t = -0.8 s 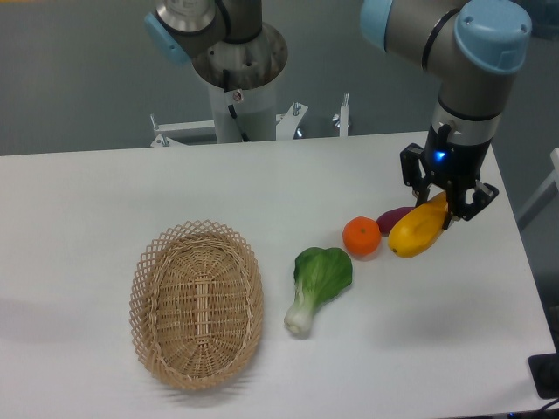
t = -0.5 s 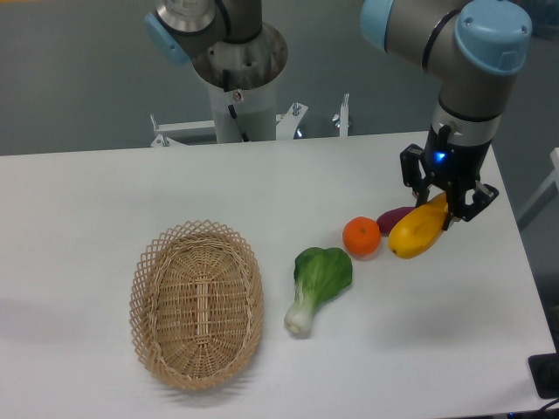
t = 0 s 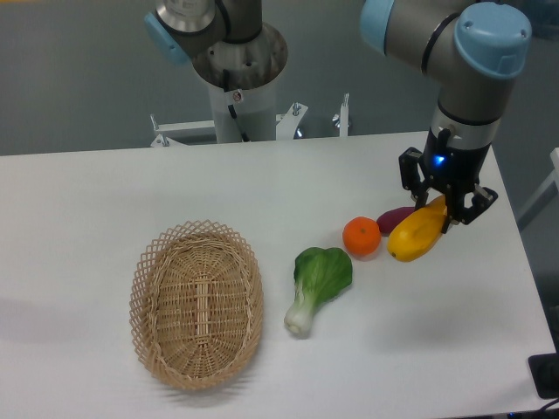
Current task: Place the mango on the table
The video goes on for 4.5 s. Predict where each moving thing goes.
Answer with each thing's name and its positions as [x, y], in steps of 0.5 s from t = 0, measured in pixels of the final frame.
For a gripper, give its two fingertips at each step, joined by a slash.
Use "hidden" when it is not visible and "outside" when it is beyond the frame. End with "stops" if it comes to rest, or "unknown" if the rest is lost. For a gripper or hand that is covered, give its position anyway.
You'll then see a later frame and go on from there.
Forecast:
yellow mango: [418, 230] [418, 244] [409, 289] [401, 315] [393, 324] [388, 315] [390, 313] [395, 313] stops
gripper: [443, 228]/[419, 214] [445, 241]/[420, 227] [434, 281]/[408, 269] [431, 331]/[410, 317] [418, 320]/[402, 304] [413, 313]/[397, 297] [413, 310]/[396, 292] [432, 320]/[397, 286] [463, 323]/[419, 286] [493, 299]/[441, 261]

